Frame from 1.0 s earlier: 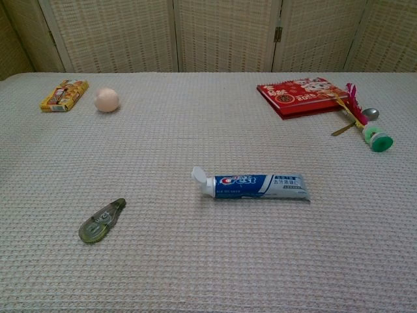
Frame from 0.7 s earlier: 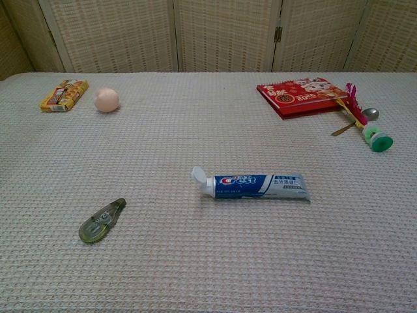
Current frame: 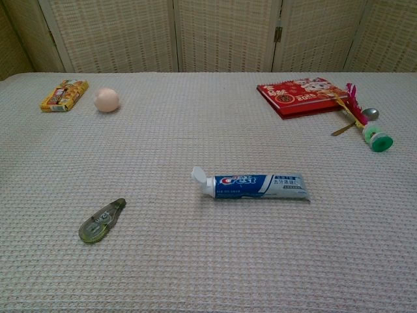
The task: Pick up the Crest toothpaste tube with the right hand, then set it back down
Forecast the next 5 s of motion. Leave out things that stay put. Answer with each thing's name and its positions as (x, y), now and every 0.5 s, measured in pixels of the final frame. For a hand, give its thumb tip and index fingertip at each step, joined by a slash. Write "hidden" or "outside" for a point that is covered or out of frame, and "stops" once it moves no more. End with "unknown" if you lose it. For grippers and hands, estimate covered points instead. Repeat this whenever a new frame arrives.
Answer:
blue Crest toothpaste tube: (252, 186) (252, 186) (252, 186) (252, 186) (249, 184) (244, 171) (243, 128) (226, 127) (222, 126) (218, 122) (216, 119)
left robot hand: outside outside outside outside outside outside (35, 127)/(71, 94) (91, 138)/(142, 113) (100, 142)/(153, 121) (95, 146)/(143, 116) (89, 149)/(130, 94)
right robot hand: outside (337, 188)/(295, 128) (267, 205)/(234, 167) (263, 200)/(243, 177) (257, 191)/(242, 175) (251, 179)/(237, 162) (253, 134)/(233, 119) (237, 132)/(217, 117) (233, 132)/(214, 116) (228, 128)/(210, 111) (225, 126)/(209, 108)

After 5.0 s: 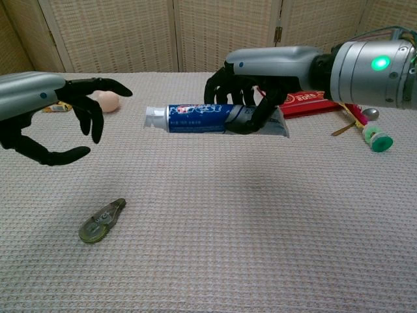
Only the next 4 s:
blue Crest toothpaste tube: (216, 119) (194, 135) (150, 136) (124, 126) (117, 127) (119, 128) (186, 155) (233, 186) (230, 186)
left robot hand: (89, 149)/(130, 94) (67, 31)/(108, 37) (57, 5)/(117, 27) (78, 2)/(135, 17) (97, 1)/(150, 13) (97, 0)/(152, 10) (78, 37)/(118, 35) (57, 49)/(94, 40) (25, 104)/(34, 52)
right robot hand: (225, 126)/(209, 108) (205, 144)/(192, 121) (163, 151)/(154, 123) (137, 142)/(132, 113) (129, 143)/(126, 114) (130, 142)/(126, 113) (193, 164)/(182, 140) (242, 173)/(218, 156) (329, 124)/(297, 89)

